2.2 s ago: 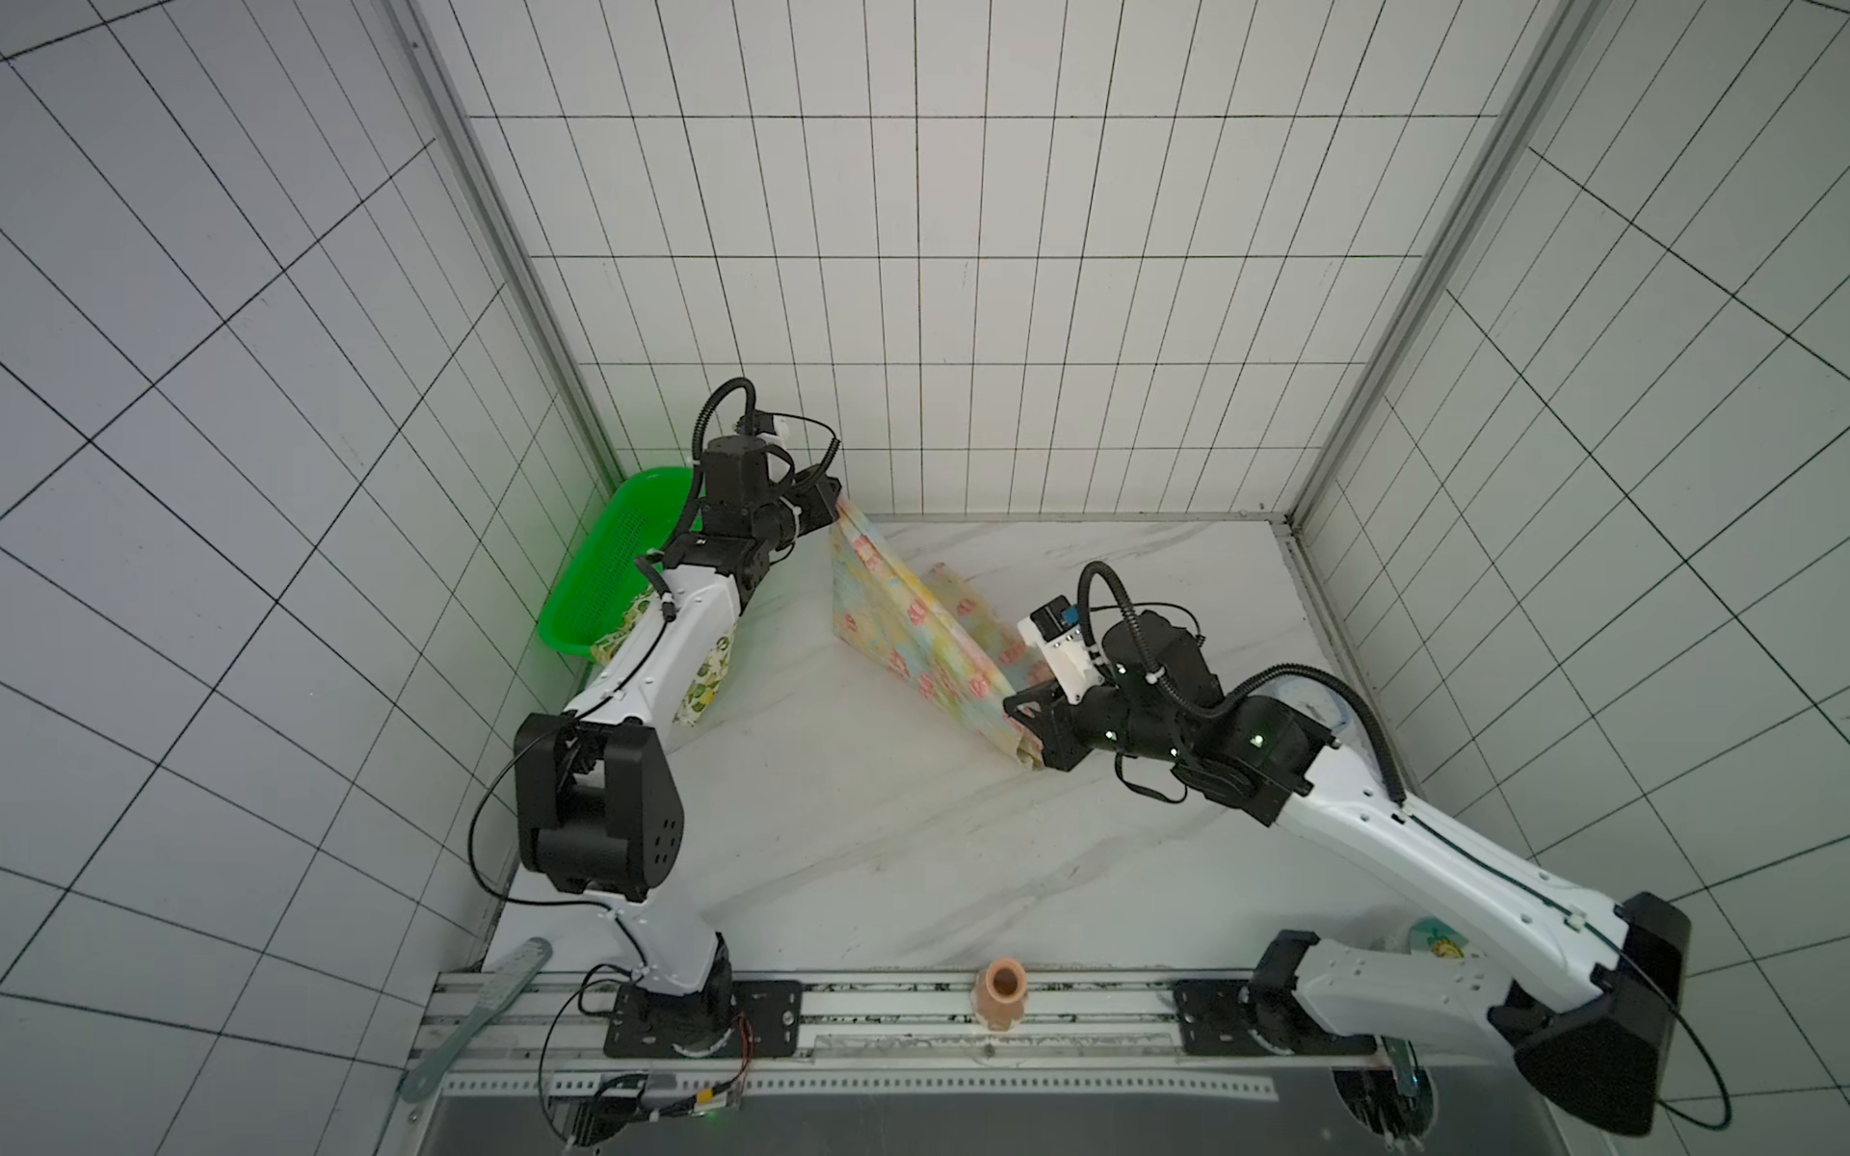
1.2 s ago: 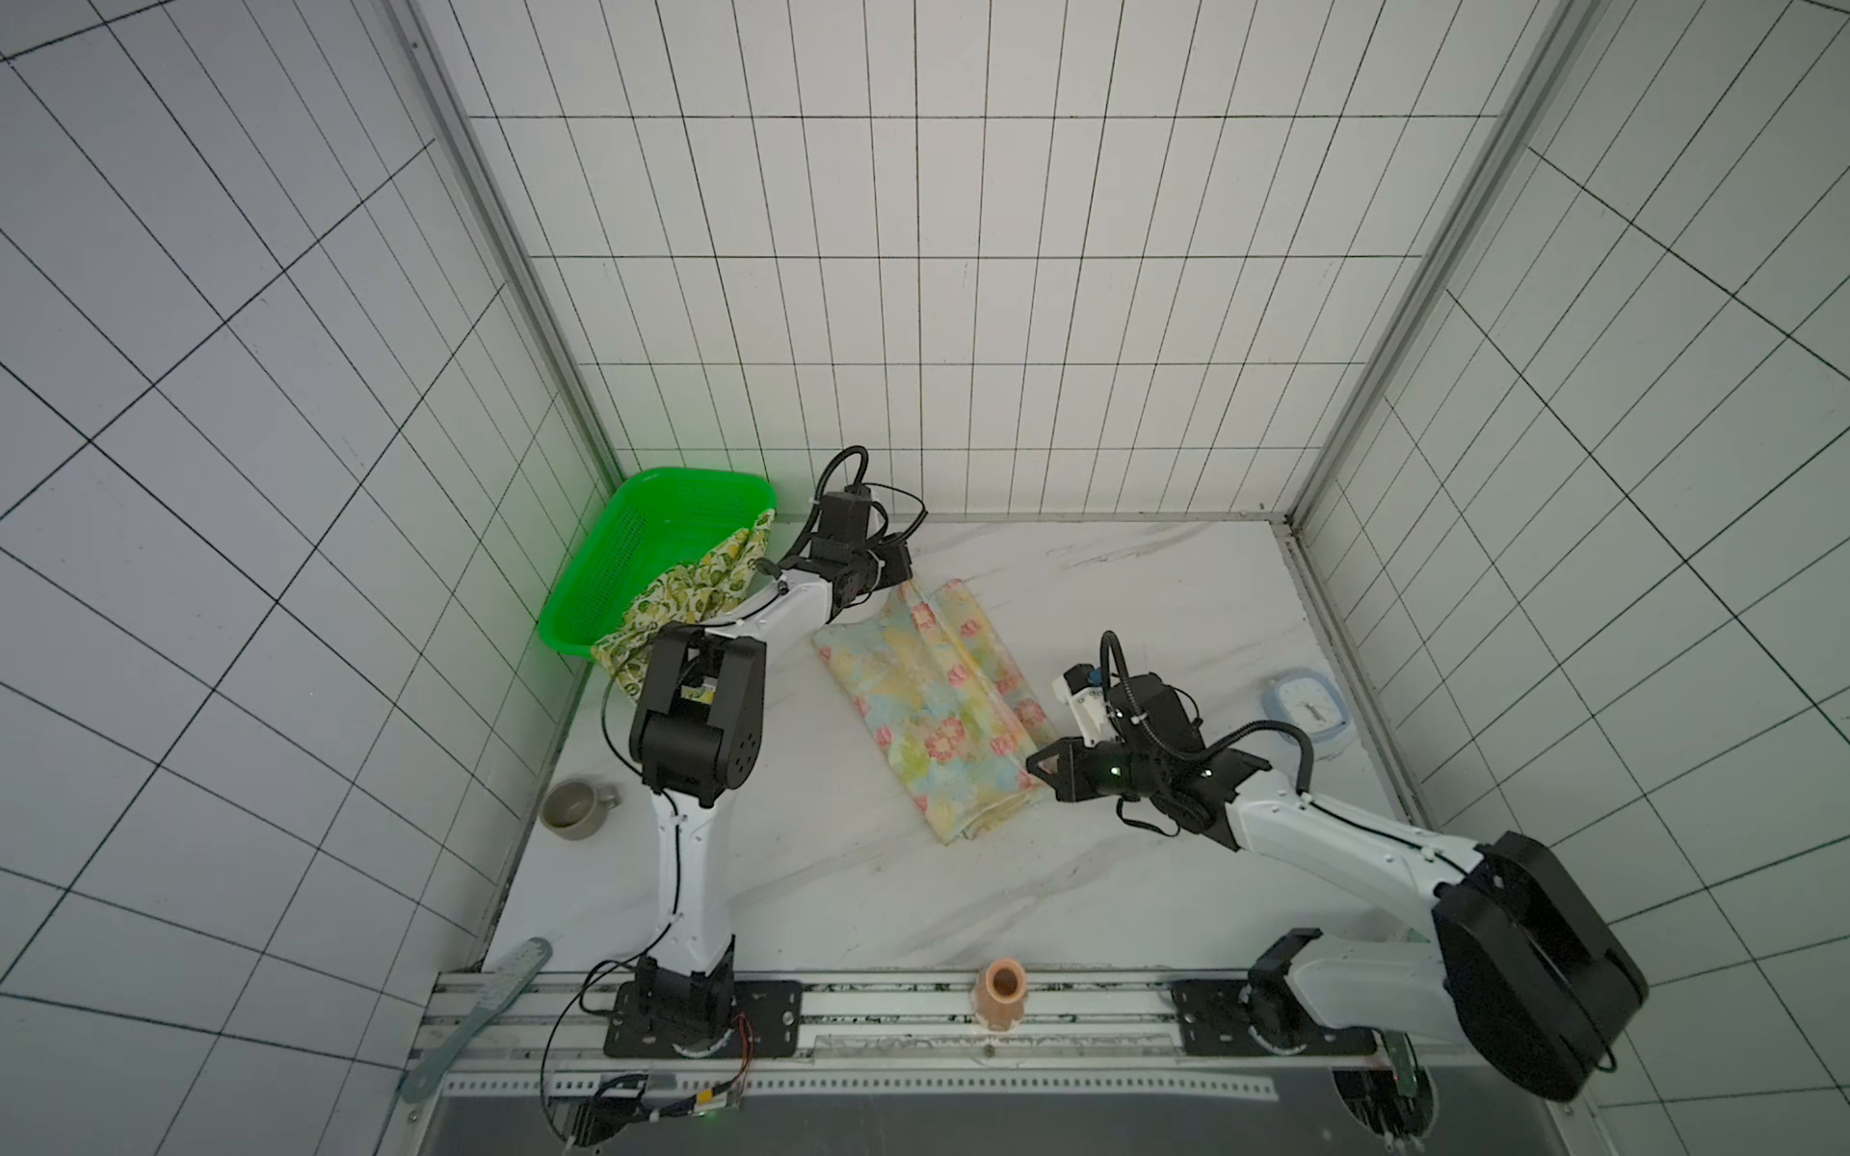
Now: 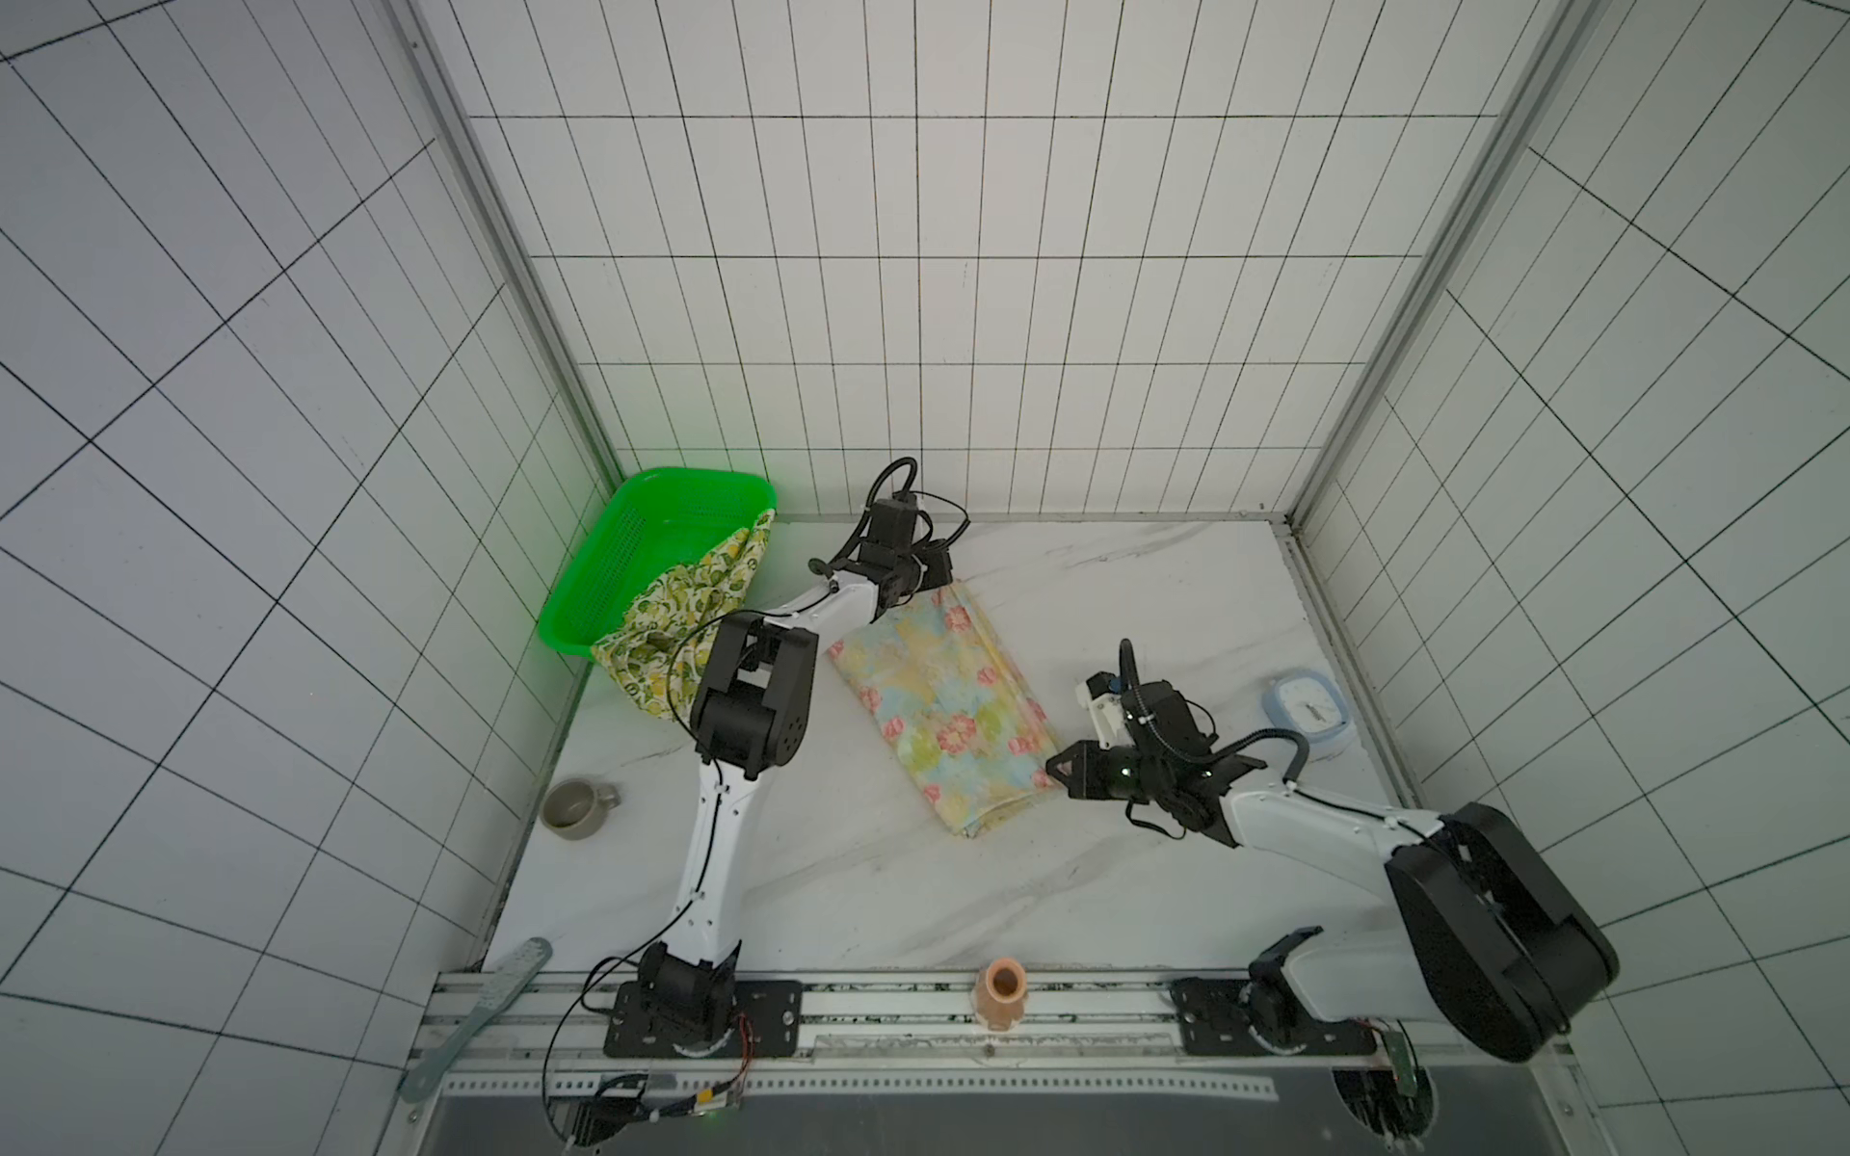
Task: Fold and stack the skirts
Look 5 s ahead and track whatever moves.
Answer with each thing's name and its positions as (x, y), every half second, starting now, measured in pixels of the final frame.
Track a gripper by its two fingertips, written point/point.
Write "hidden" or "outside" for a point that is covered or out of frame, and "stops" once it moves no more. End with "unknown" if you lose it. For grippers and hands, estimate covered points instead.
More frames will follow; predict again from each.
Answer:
pastel floral skirt: (945, 705) (947, 705) (954, 705) (969, 710) (982, 729) stops
robot's left gripper: (948, 561)/(949, 561) (912, 560)/(936, 551) (916, 618)/(931, 612) (918, 678)/(933, 674) (938, 726)/(954, 722) (905, 667)/(919, 661) (888, 661)/(903, 655) (894, 642)/(910, 637) (984, 720)/(1001, 721) (980, 751)/(996, 752) (1015, 707)/(1031, 709)
robot's right gripper: (1049, 766)/(1051, 767) (1057, 764)/(1089, 763) (1047, 766)/(1055, 764) (1063, 730)/(1067, 730) (1068, 651)/(1079, 650) (1068, 677)/(1079, 677) (1075, 746)/(1084, 747) (1077, 749)/(1085, 750) (1072, 720)/(1081, 722) (1078, 696)/(1089, 699) (1103, 679)/(1127, 690)

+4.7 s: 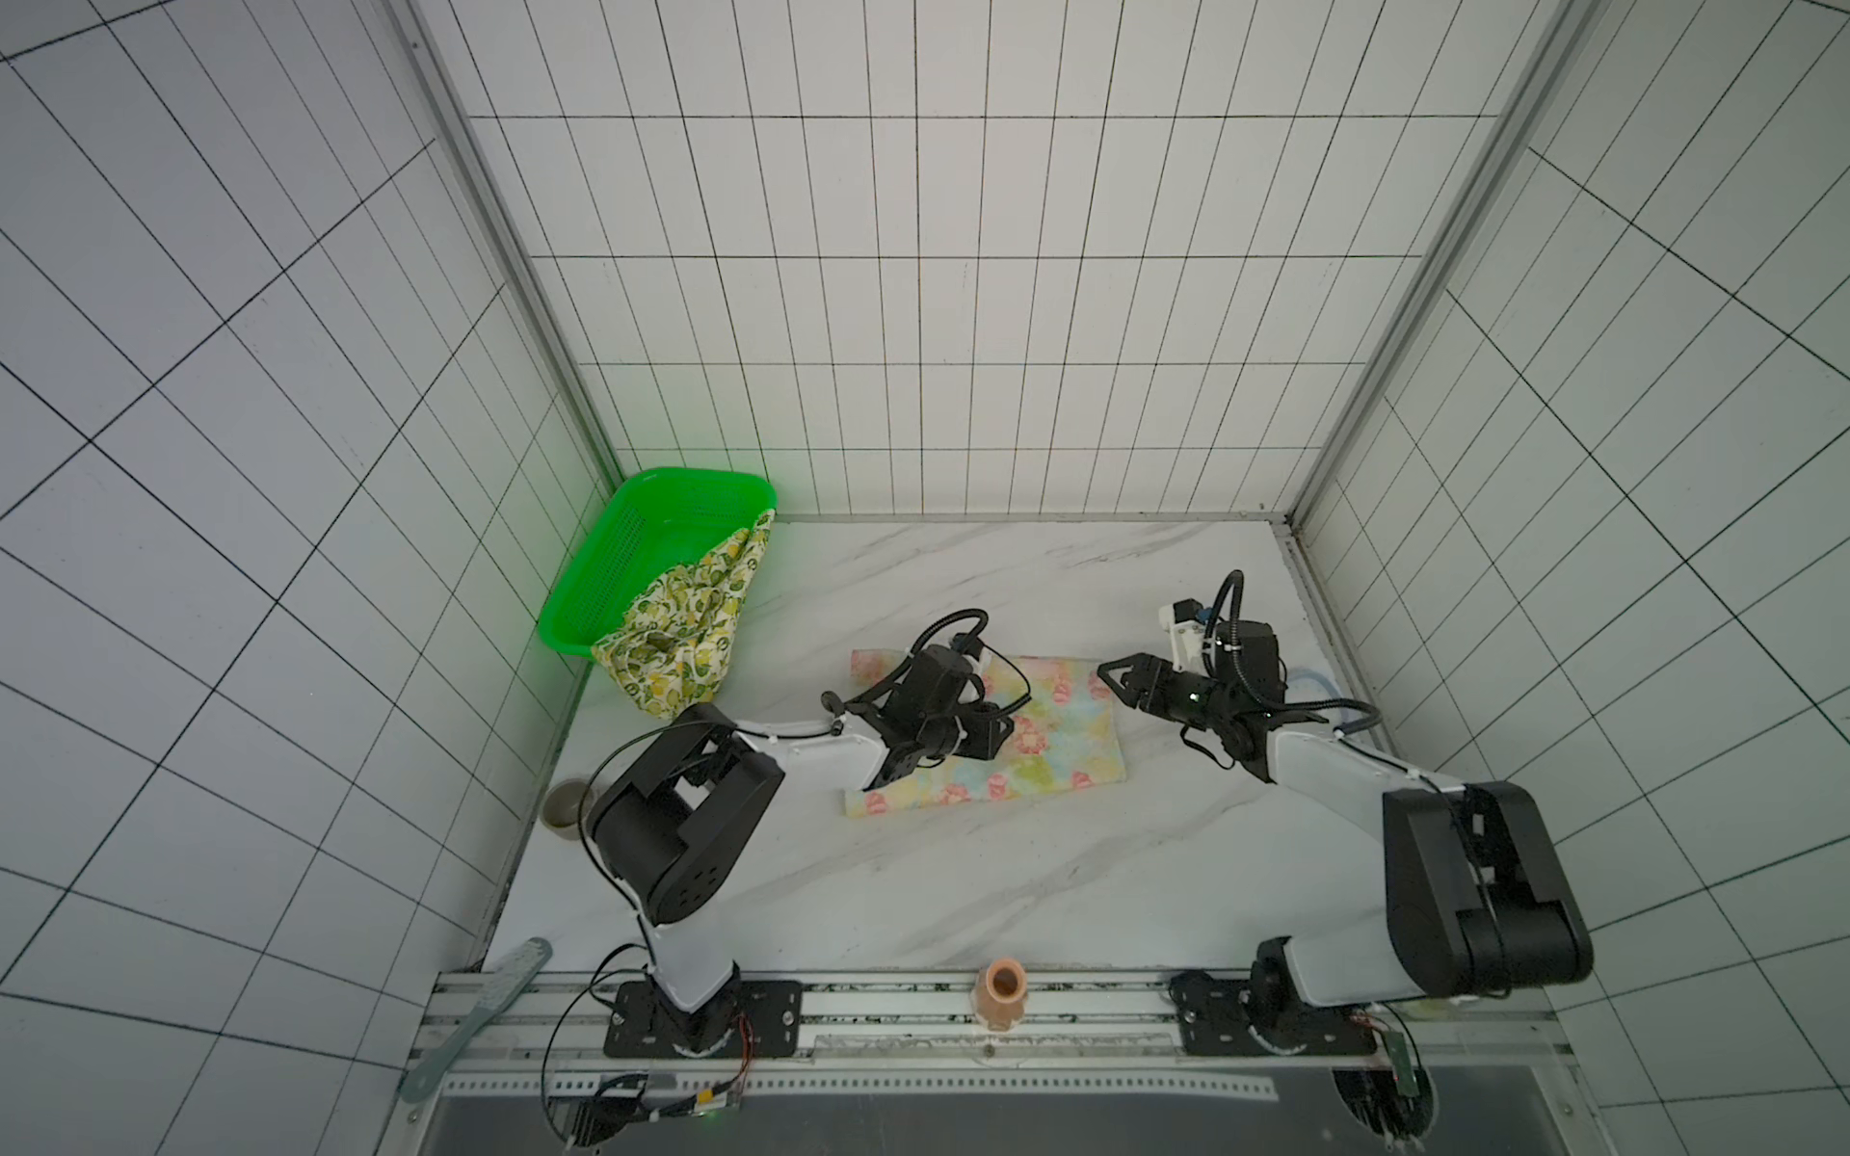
pastel floral skirt: (983, 728) (983, 728) (985, 726) (988, 721) (991, 713) (1020, 701) (1031, 716) (1016, 735) (1001, 740) (987, 745) (1007, 751)
robot's left gripper: (996, 725)/(1013, 727) (1016, 719)/(1031, 721) (1019, 720)/(1035, 722) (1023, 718)/(1038, 719) (1025, 715)/(1038, 716) (963, 711)/(976, 709) (1004, 760)/(1016, 759) (1022, 773)/(1033, 772) (1002, 774)/(1012, 771) (944, 764)/(954, 760) (965, 768)/(975, 765)
robot's right gripper: (1101, 669)/(1123, 677) (1099, 699)/(1123, 711) (1089, 716)/(1110, 727) (1078, 718)/(1095, 728) (1081, 735)/(1084, 737) (1112, 686)/(1115, 687) (1114, 670)/(1118, 670) (1049, 693)/(1053, 691) (1036, 698)/(1040, 697) (1032, 698)/(1035, 697) (1048, 708)/(1052, 707)

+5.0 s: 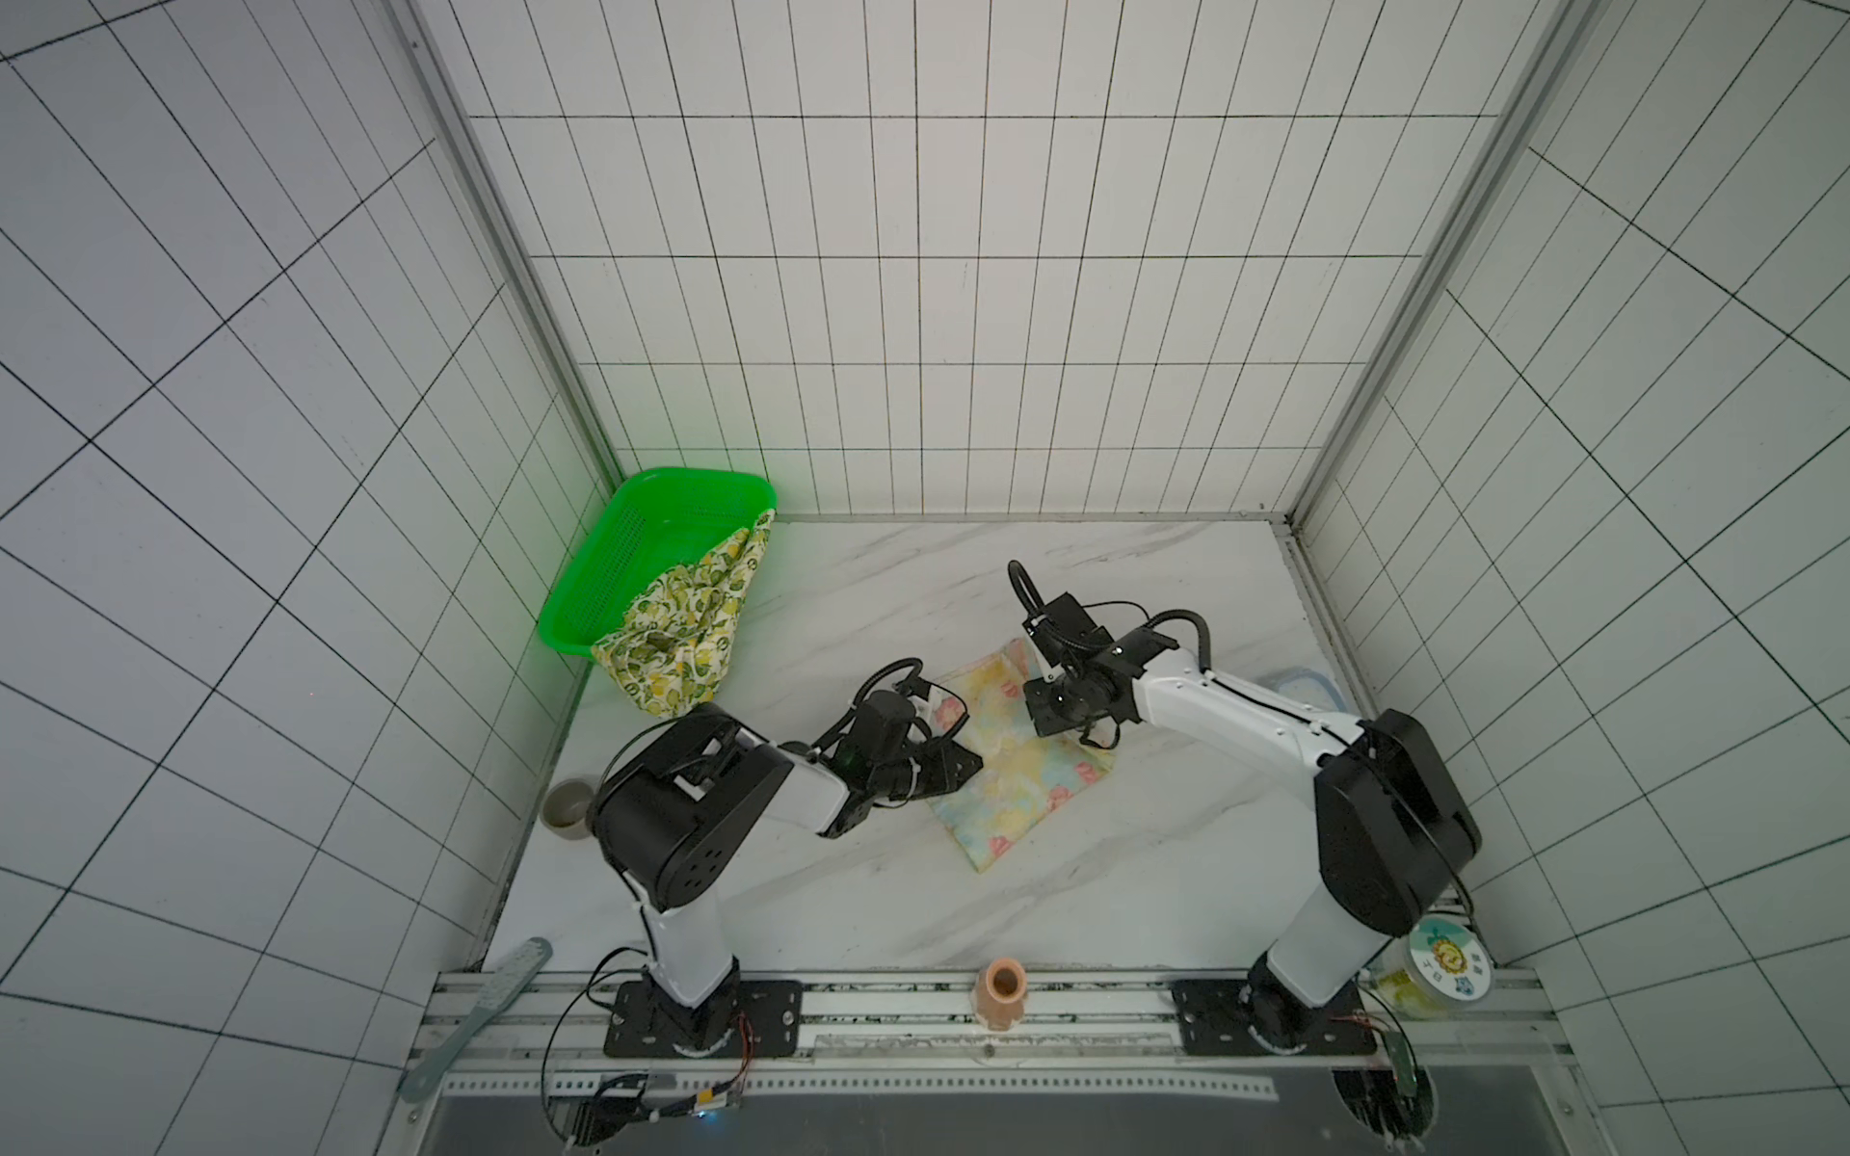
robot's left gripper: (971, 767)/(981, 765) (1003, 766)/(1011, 764) (983, 773)/(992, 770) (950, 772)/(959, 769) (953, 769)/(961, 766) (945, 770)/(954, 768) (913, 737)/(921, 733) (907, 734)/(915, 730) (961, 709)/(970, 706) (971, 718)/(978, 715) (979, 656)/(985, 654)
robot's right gripper: (1047, 710)/(1052, 709) (1024, 728)/(1028, 726) (1011, 744)/(1015, 743) (1004, 750)/(1008, 749) (1000, 761)/(1003, 760) (999, 768)/(1003, 767) (974, 774)/(1007, 760) (960, 759)/(994, 745) (1001, 759)/(1005, 759) (1005, 809)/(1007, 809) (1013, 758)/(1014, 758)

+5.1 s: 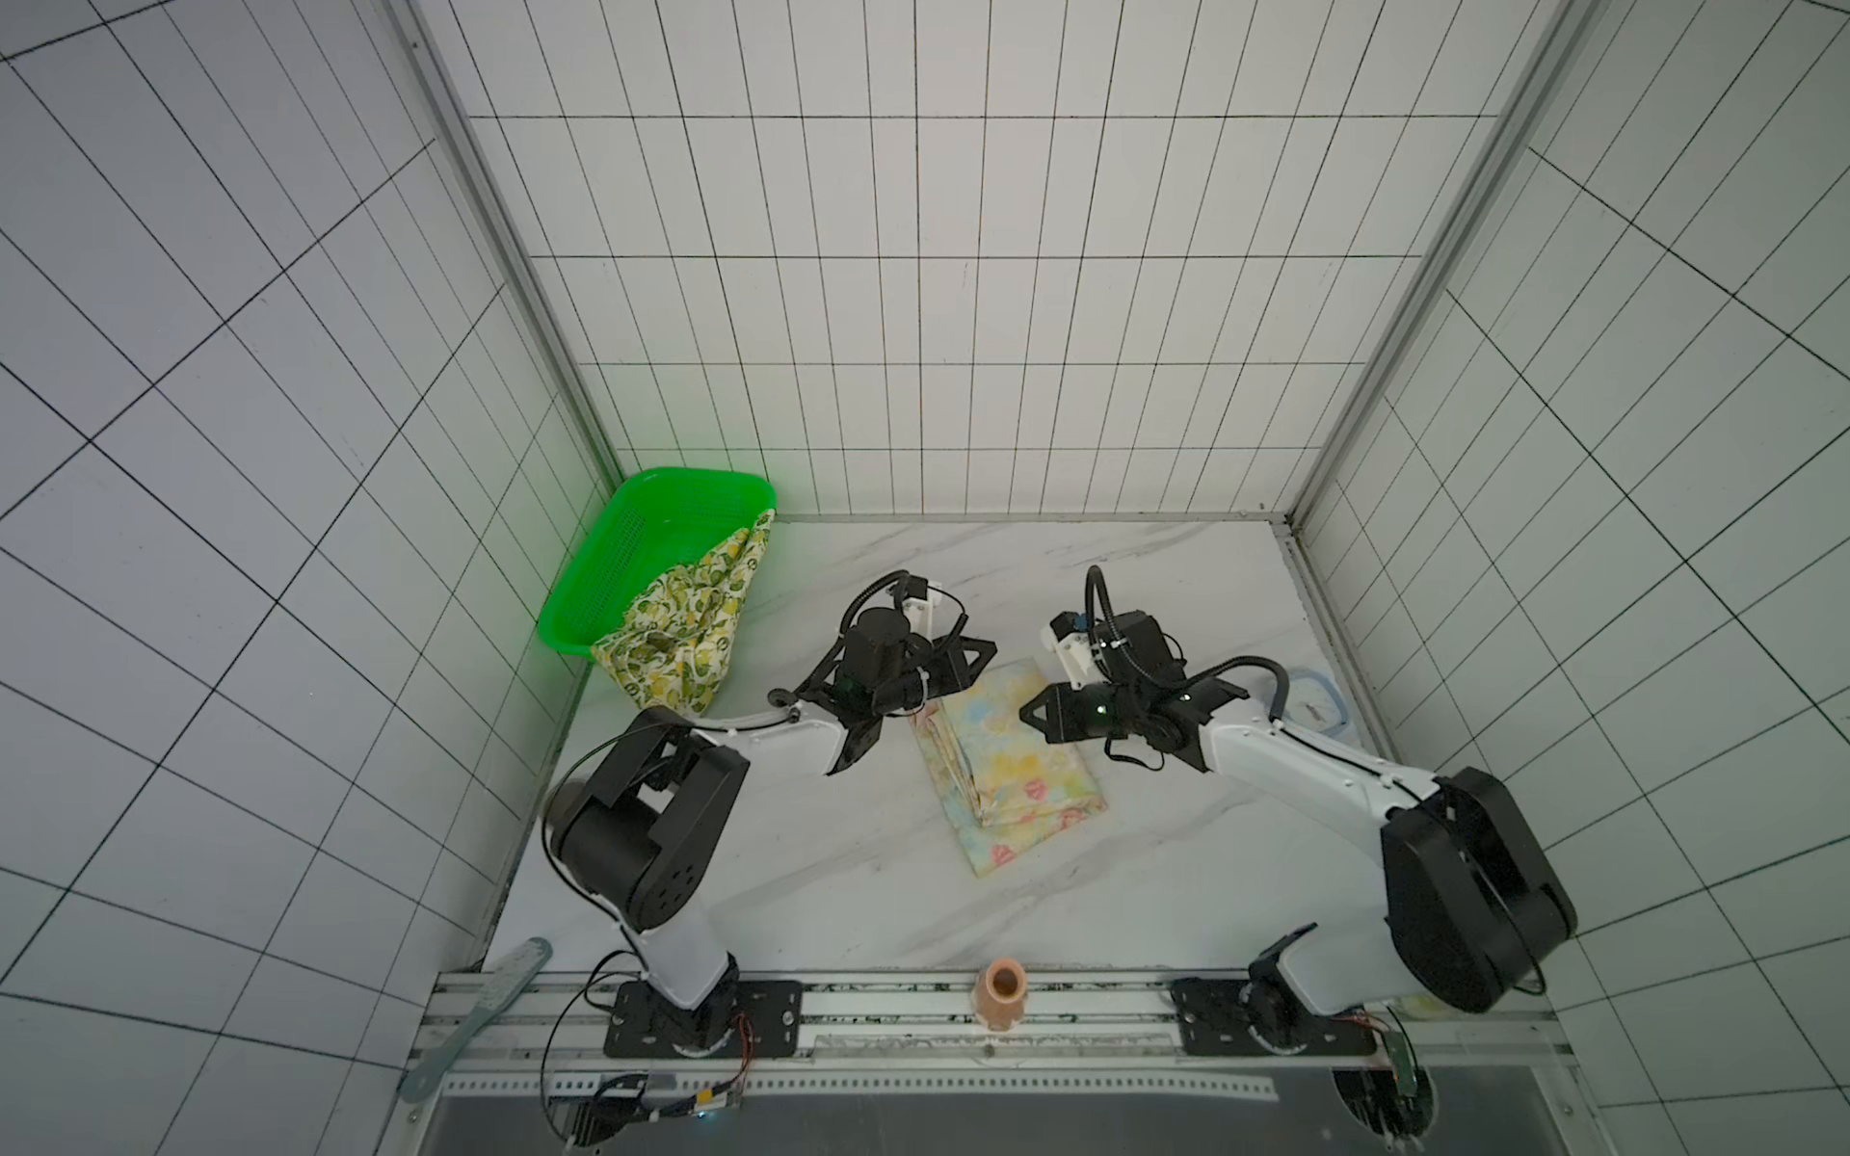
pastel floral skirt: (1006, 763) (1006, 759) (989, 742) (978, 734) (980, 732) (968, 728) (968, 728) (968, 728) (981, 718) (1055, 674) (1124, 627)
robot's left gripper: (990, 651)/(995, 649) (990, 764)/(996, 761) (977, 726)/(983, 725) (956, 677)/(962, 676) (935, 761)/(941, 759) (916, 735)/(920, 733) (919, 712)/(924, 710) (918, 722)/(923, 720) stops
robot's right gripper: (1023, 714)/(1025, 714) (1036, 714)/(1037, 714) (1045, 737)/(1047, 737) (1020, 737)/(1022, 736) (1030, 720)/(1032, 720) (1026, 757)/(1029, 756) (1038, 737)/(1072, 737) (1030, 731)/(1049, 732) (1048, 719)/(1051, 719) (1130, 670)/(1132, 670) (1200, 625)/(1202, 625)

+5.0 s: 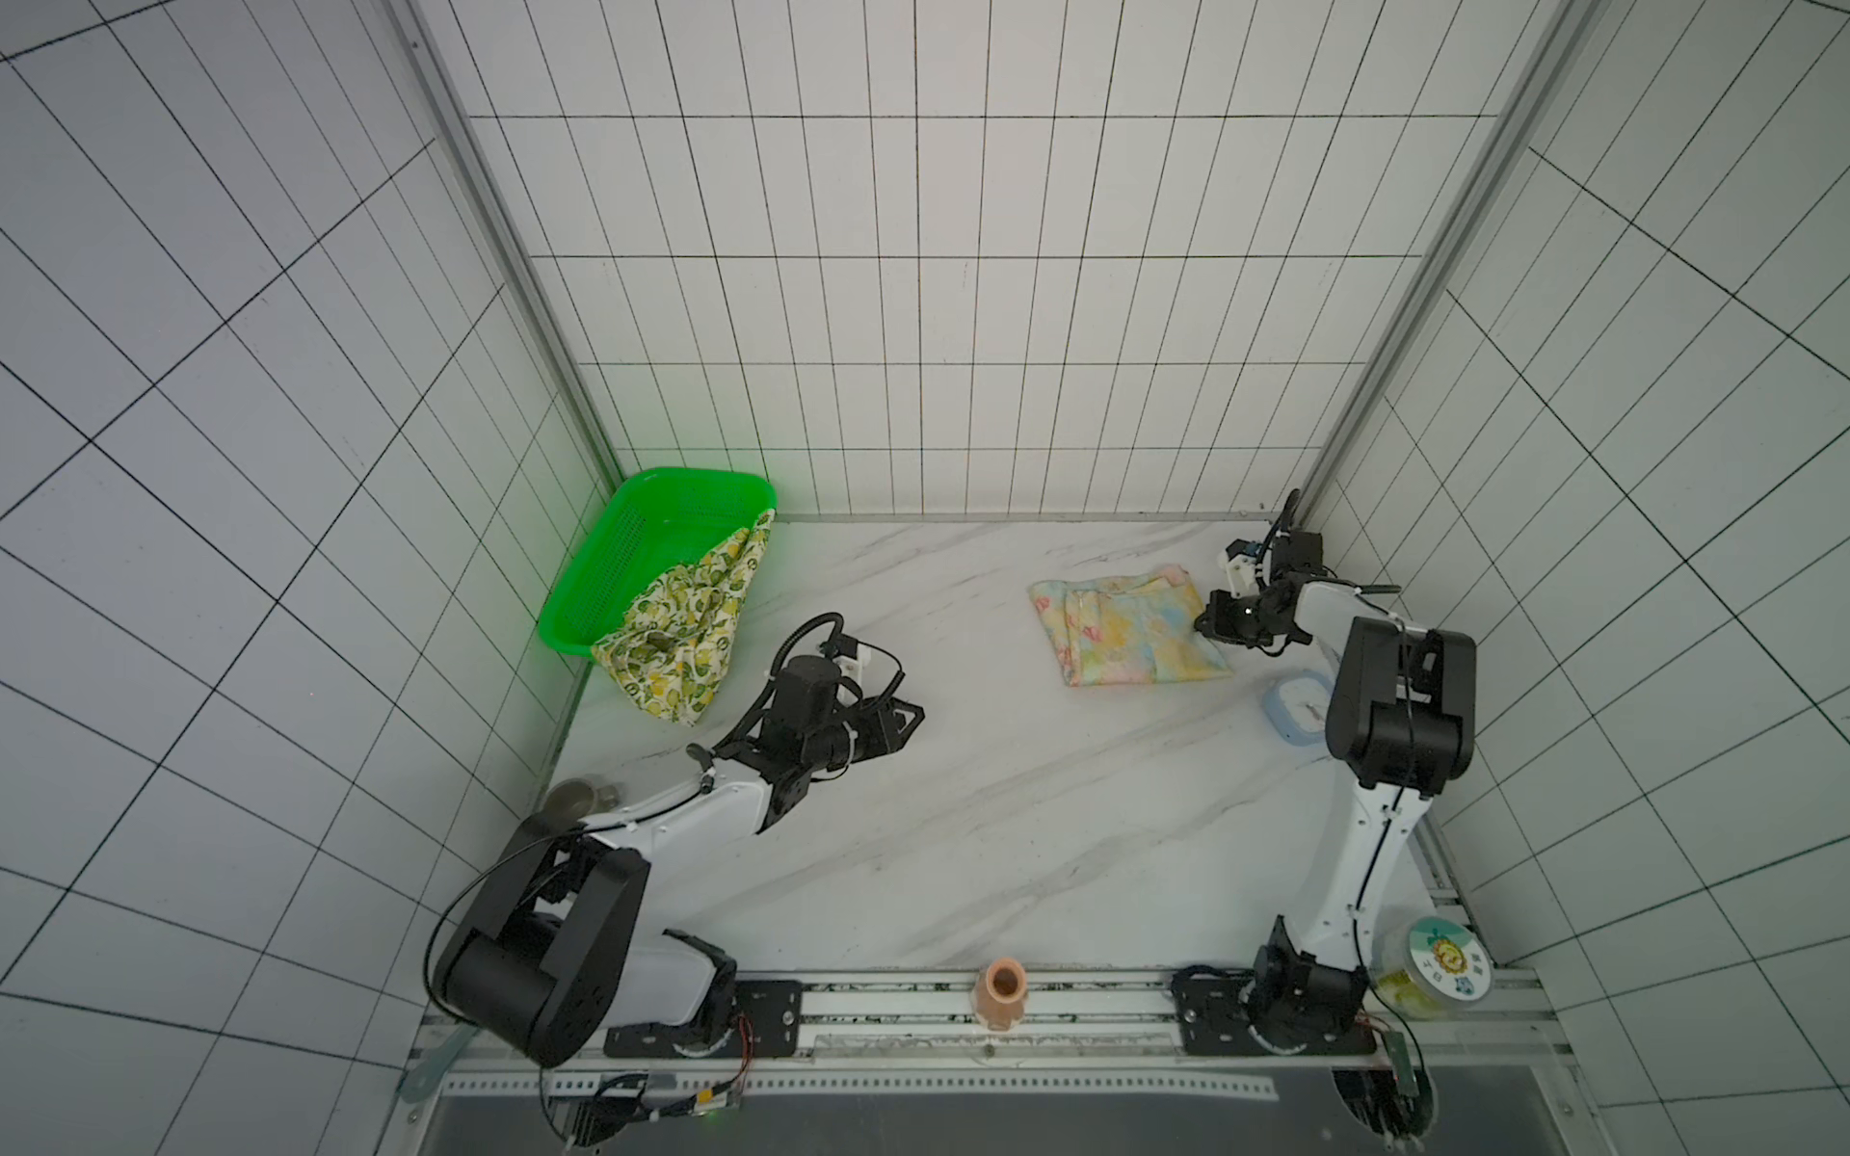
pastel floral skirt: (1124, 627) (1151, 607) (1165, 598) stops
lemon print skirt: (682, 624) (682, 624) (682, 624) (682, 624) (683, 624) (686, 623) (689, 622) (693, 619) (691, 578) (720, 547) (911, 653)
robot's left gripper: (905, 718)/(921, 713) (908, 708)/(925, 702) (909, 709)/(925, 702) (858, 659)/(884, 647) (705, 630)/(740, 608) (620, 645)/(674, 613) (612, 660)/(663, 637) (631, 642)/(633, 641) (623, 499)/(624, 498) (736, 377)/(737, 377) (947, 563)/(947, 563)
robot's right gripper: (1200, 625)/(1202, 625) (1229, 601)/(1231, 602) (1232, 586)/(1252, 590) (1248, 517)/(1277, 522) (1065, 571)/(1089, 569) (1031, 584)/(1053, 580) (1024, 594)/(1045, 591) (1026, 609)/(1046, 606) (1039, 598)/(1061, 594) (1043, 593)/(1064, 588) (1060, 634)/(1082, 629)

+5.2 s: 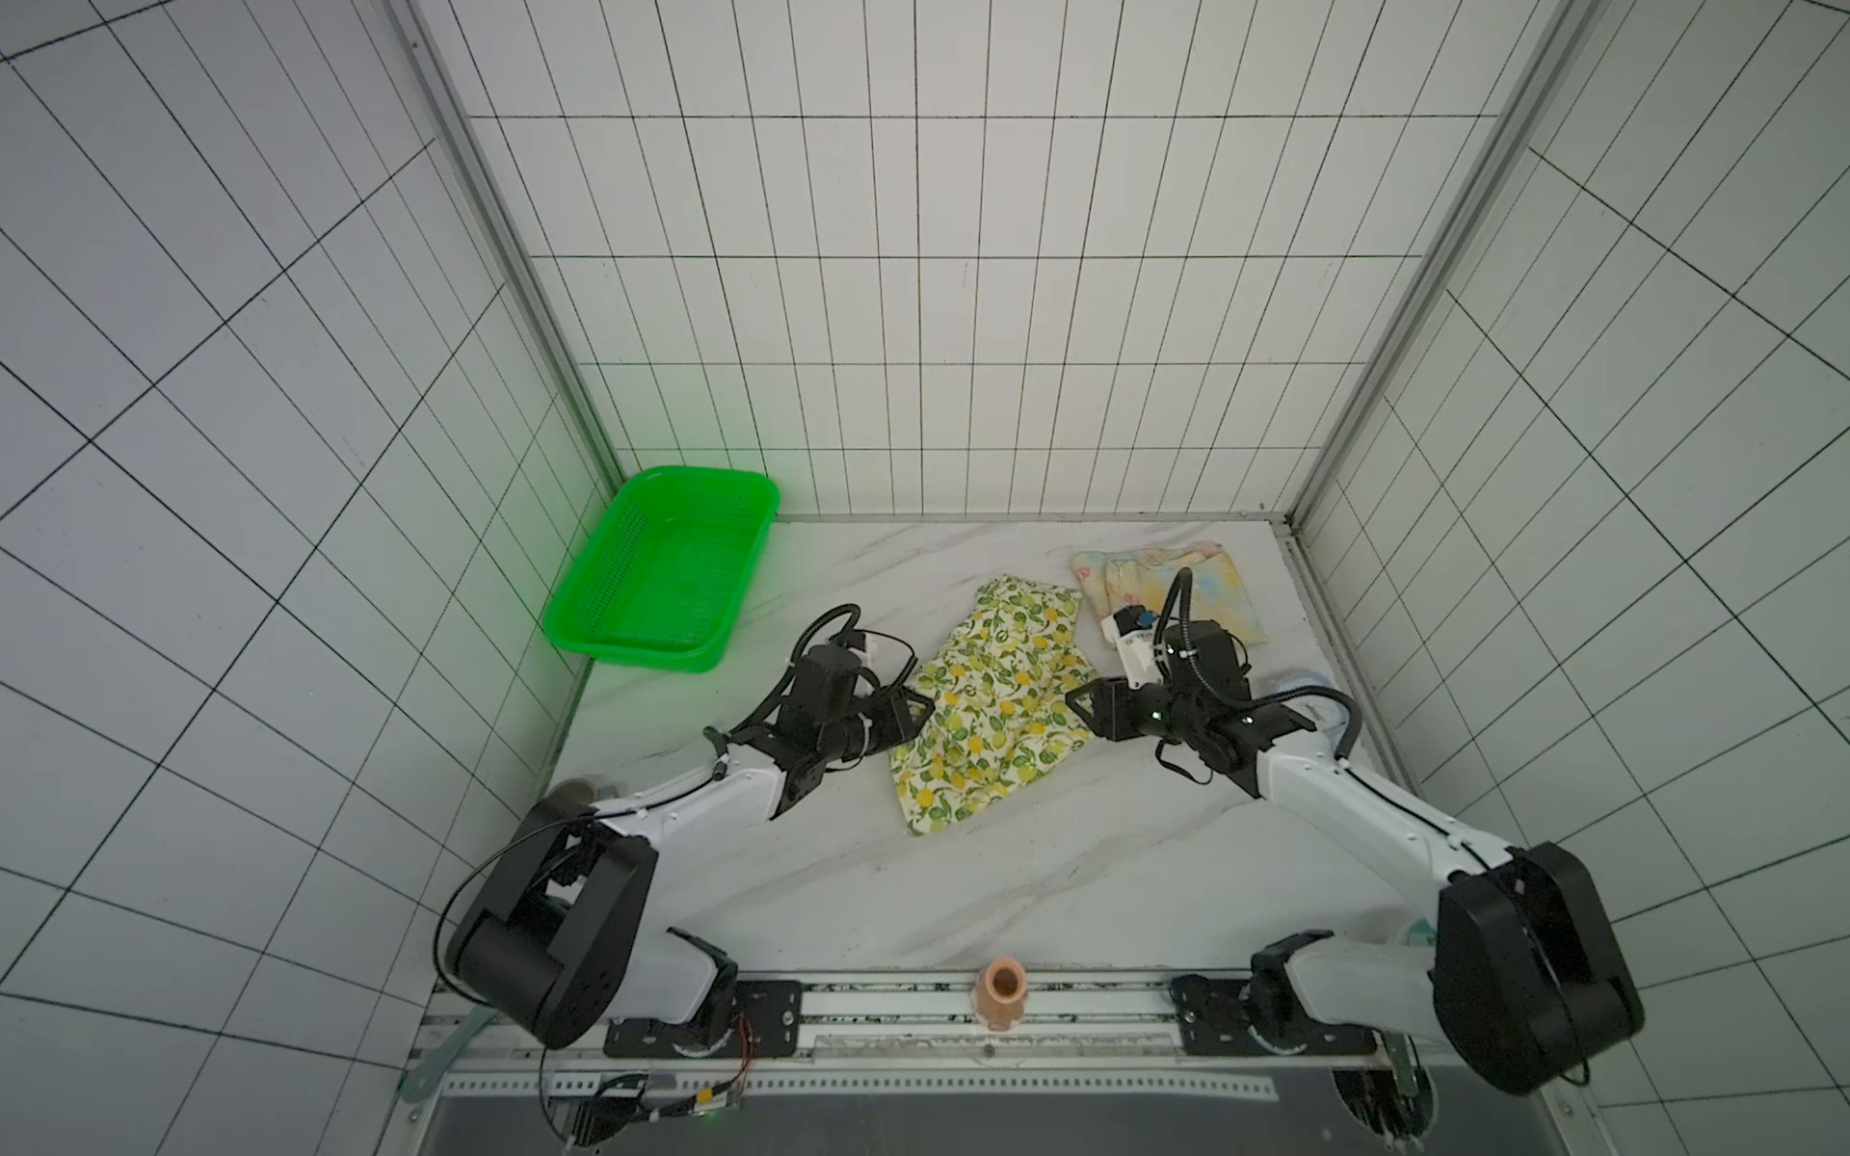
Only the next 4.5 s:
robot's left gripper: (912, 713)/(933, 704) (903, 733)/(933, 727) (889, 731)/(914, 724) (862, 720)/(883, 710) (840, 733)/(861, 724) (840, 712)/(873, 696) (836, 677)/(874, 658) (846, 647)/(880, 630) (870, 628)/(871, 628) (830, 643)/(831, 642)
robot's right gripper: (1065, 698)/(1089, 694) (1024, 744)/(1049, 738) (992, 772)/(1016, 769) (986, 737)/(988, 737) (885, 626)/(906, 620) (932, 665)/(958, 658) (1001, 740)/(1030, 734) (1019, 764)/(1049, 760) (1028, 777)/(1058, 775) (1053, 751)/(1056, 751)

